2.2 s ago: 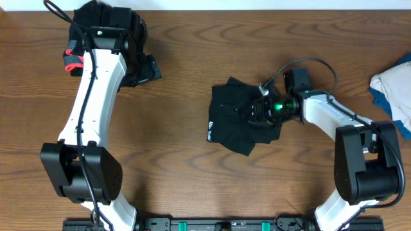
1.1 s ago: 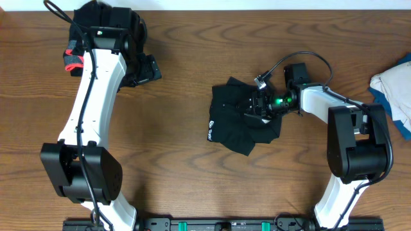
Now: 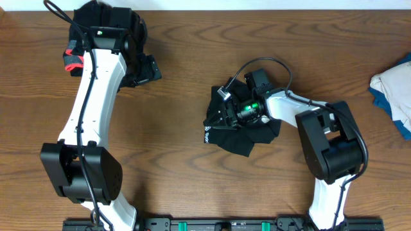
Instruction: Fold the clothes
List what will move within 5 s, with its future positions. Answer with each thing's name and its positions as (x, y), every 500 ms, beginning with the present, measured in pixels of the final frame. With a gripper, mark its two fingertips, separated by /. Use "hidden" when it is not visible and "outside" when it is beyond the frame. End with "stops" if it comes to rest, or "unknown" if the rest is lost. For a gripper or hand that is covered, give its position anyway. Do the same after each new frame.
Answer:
robot's left gripper: (118, 88)/(150, 77) (118, 88)/(150, 77) (118, 88)/(150, 77) (118, 88)/(150, 78) (118, 88)/(150, 78) (118, 89)/(150, 79) (118, 89)/(150, 79) (119, 89)/(150, 78) (127, 89)/(158, 80) (145, 102)/(174, 97) (176, 113)/(199, 108)
robot's right gripper: (205, 124)/(213, 127) (207, 101)/(215, 102) (216, 102)/(226, 106) (221, 92)/(231, 94) (198, 124)/(209, 126) (199, 126)/(209, 130) (224, 100)/(238, 106) (235, 110)/(252, 112) (235, 117)/(253, 119) (246, 85)/(265, 85) (277, 79)/(296, 85)

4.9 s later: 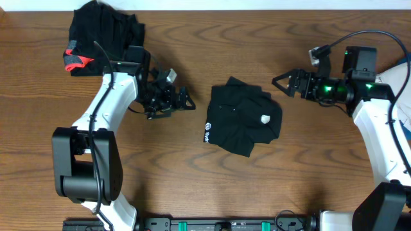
black folded garment with white logos: (243, 117) (243, 117) (243, 117) (243, 117) (243, 117) (244, 117) (247, 118) (253, 118) (248, 111) (223, 80) (197, 49)
robot's left gripper: (171, 114)/(194, 108) (198, 111)/(220, 111) (196, 108)/(219, 108) (197, 113)/(220, 110) (199, 114)/(221, 111) (208, 117)/(230, 114) (216, 117)/(236, 114) (225, 120)/(229, 120) (227, 118)/(228, 118) (202, 86)/(203, 86) (177, 48)/(178, 48)
robot's right gripper: (275, 80)/(293, 85) (278, 80)/(296, 87) (278, 81)/(297, 87) (282, 80)/(300, 87) (282, 80)/(300, 87) (282, 81)/(300, 88) (282, 81)/(300, 88) (281, 82)/(299, 89) (281, 85)/(299, 92) stops

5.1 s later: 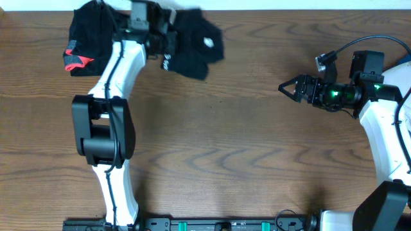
black folded garment with white logos: (191, 43) (154, 31) (121, 22) (107, 25) (101, 27) (98, 28) stops
robot's left gripper: (171, 39)/(173, 39) (134, 8)/(136, 8) (94, 8)/(95, 8) (78, 20)/(80, 19) (45, 38)/(71, 25) (29, 24)/(59, 10) outside outside (75, 7)/(75, 7) (78, 24)/(78, 23) outside
robot's right gripper: (281, 86)/(300, 93) (282, 88)/(302, 95) (282, 88)/(302, 95) (282, 88)/(302, 95) (282, 89)/(302, 96) (282, 90)/(302, 97) (285, 91)/(307, 98) (285, 91)/(307, 99) (287, 95)/(310, 104) stops

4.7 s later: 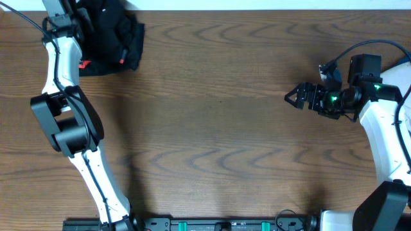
robot's left gripper: (75, 16)/(75, 16) outside (99, 19)/(100, 19) outside (81, 27)/(82, 27) (77, 25)/(78, 25) outside (98, 20)/(99, 20) (85, 10)/(86, 10) (62, 23)/(63, 23) (70, 36)/(71, 36)

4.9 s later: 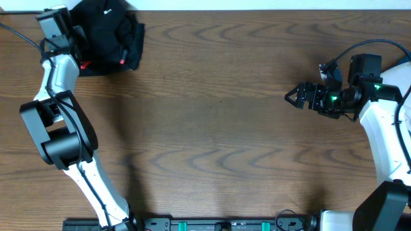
robot's left gripper: (71, 36)/(72, 36) (36, 20)/(70, 11) (26, 19)/(73, 10) (71, 67)/(123, 70) (95, 102)/(142, 110) (104, 106)/(148, 114) stops
robot's right gripper: (287, 96)/(311, 104) (287, 96)/(311, 104) (291, 92)/(316, 98) (301, 105)/(331, 110) (307, 122)/(341, 127) (313, 128)/(348, 132) (313, 128)/(348, 133) (312, 130)/(348, 135) (315, 125)/(353, 126) (305, 127)/(344, 119) (291, 132)/(329, 119)

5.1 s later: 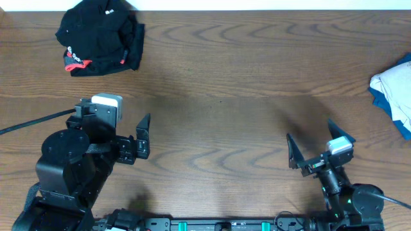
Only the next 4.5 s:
robot's left gripper: (104, 106)/(148, 113) (104, 106)/(148, 113) (104, 106)/(148, 113) (104, 106)/(148, 113) (104, 106)/(148, 113) (104, 106)/(148, 113) (104, 106)/(148, 113) (104, 106)/(148, 113) (104, 108)/(148, 115) (106, 120)/(145, 123)
robot's right gripper: (290, 133)/(326, 121) (292, 131)/(331, 118) (289, 131)/(327, 117) (291, 130)/(331, 117) (303, 123)/(343, 119) (298, 129)/(334, 127) stops

